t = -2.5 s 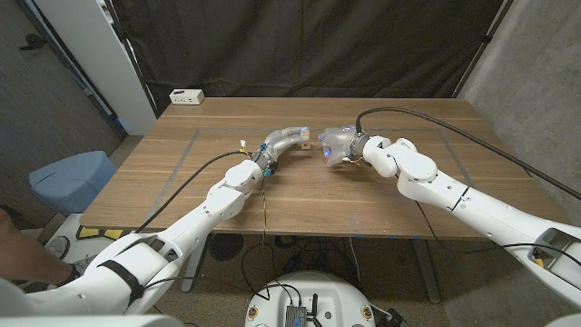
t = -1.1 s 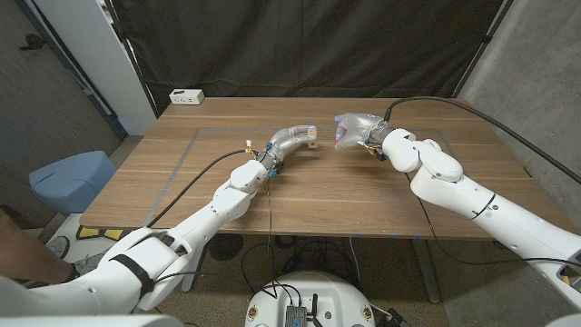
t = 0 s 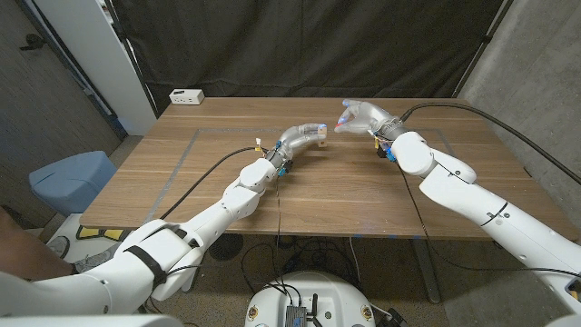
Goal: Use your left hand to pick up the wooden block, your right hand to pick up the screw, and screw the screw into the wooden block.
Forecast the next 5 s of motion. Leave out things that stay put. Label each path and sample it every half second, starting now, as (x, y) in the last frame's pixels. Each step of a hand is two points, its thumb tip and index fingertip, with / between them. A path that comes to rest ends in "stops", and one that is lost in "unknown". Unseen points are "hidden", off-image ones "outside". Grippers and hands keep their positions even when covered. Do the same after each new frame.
wooden block: (322, 136) (328, 135) (333, 134) (336, 133) (339, 133) (342, 134) (345, 134) stops
red screw: (338, 125) (339, 118) (341, 111) (343, 108) (345, 105) (345, 103) (344, 103) (344, 106) (345, 108) (347, 110) (350, 112)
left robot hand: (324, 136)/(323, 126) (330, 136)/(329, 126) (335, 135)/(335, 125) (338, 134)/(338, 124) (342, 134)/(342, 123) (345, 135)/(344, 124) (348, 135)/(347, 124) (349, 135)/(348, 124) stops
right robot hand: (336, 130)/(340, 122) (336, 122)/(342, 114) (337, 115)/(344, 107) (340, 111)/(346, 104) (342, 108)/(348, 102) (342, 106)/(348, 100) (341, 106)/(347, 100) (340, 108)/(347, 102) (341, 111)/(348, 104) (343, 113)/(350, 106) (345, 115)/(352, 109)

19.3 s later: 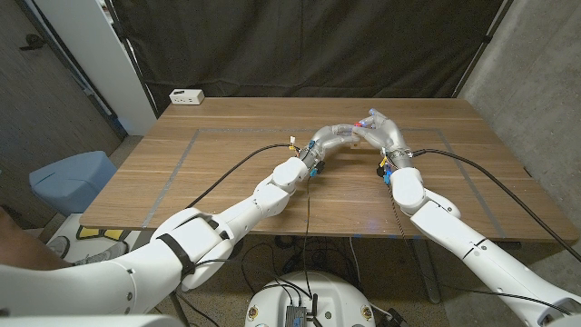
right robot hand: (353, 129)/(360, 124) (353, 130)/(361, 124) (353, 130)/(361, 123) (353, 130)/(361, 121) (353, 129)/(362, 118) (352, 127)/(362, 116) (352, 124)/(363, 114) (351, 123)/(362, 113) stops

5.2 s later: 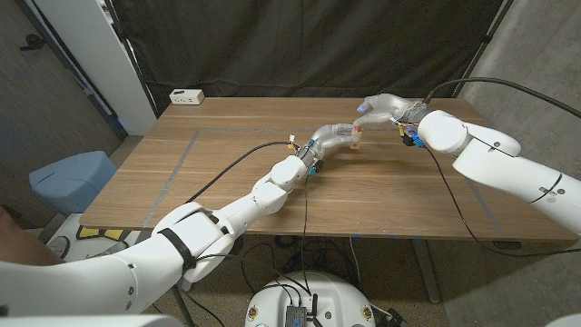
right robot hand: (354, 124)/(360, 109) (358, 124)/(358, 108) (360, 125)/(357, 108) (363, 126)/(356, 110) (365, 128)/(356, 114) (366, 129)/(356, 117) (367, 130)/(356, 120) (367, 132)/(357, 122) stops

